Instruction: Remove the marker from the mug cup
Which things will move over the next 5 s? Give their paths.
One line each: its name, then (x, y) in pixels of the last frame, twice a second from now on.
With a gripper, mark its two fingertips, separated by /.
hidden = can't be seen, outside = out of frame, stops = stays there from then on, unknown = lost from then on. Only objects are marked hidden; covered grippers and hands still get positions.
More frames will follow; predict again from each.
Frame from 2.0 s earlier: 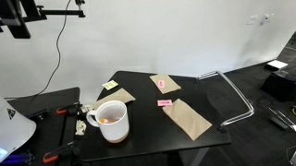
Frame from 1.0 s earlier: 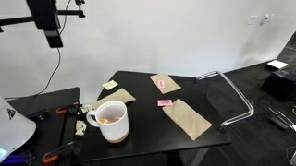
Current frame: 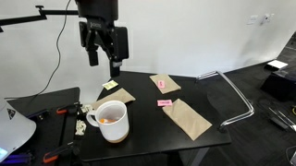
gripper: (116, 75)/(96, 66) (116, 76)/(96, 66) (112, 81)/(95, 72) (109, 90)/(96, 82) (113, 103)/(103, 96) (113, 110)/(105, 103) (112, 114)/(104, 107) (111, 117)/(103, 110) (111, 119)/(103, 113) (112, 121)/(104, 115) (113, 122)/(106, 117)

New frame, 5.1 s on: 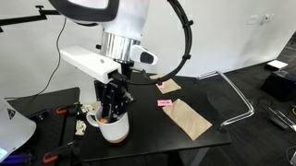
orange and white marker: (111, 122) (111, 122) (111, 117) (107, 100) (103, 78) (105, 63) (110, 64) (115, 65) (120, 65) (128, 68) (133, 72)
gripper: (113, 122)/(106, 117) (111, 121)/(108, 119) (110, 115)/(108, 114) (105, 98)/(103, 97) (97, 72)/(95, 71) (104, 53)/(101, 53) (109, 56)/(107, 56) (111, 64)/(110, 63) (117, 64)/(116, 63) (124, 68)/(123, 67) (130, 71)/(130, 71)

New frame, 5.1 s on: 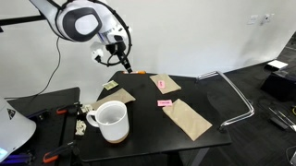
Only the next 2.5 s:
gripper: (131, 72)/(130, 71) (132, 72)/(132, 71) (133, 75)/(132, 73) (132, 76)/(129, 70) (120, 69)/(118, 62) (111, 55)/(110, 49)

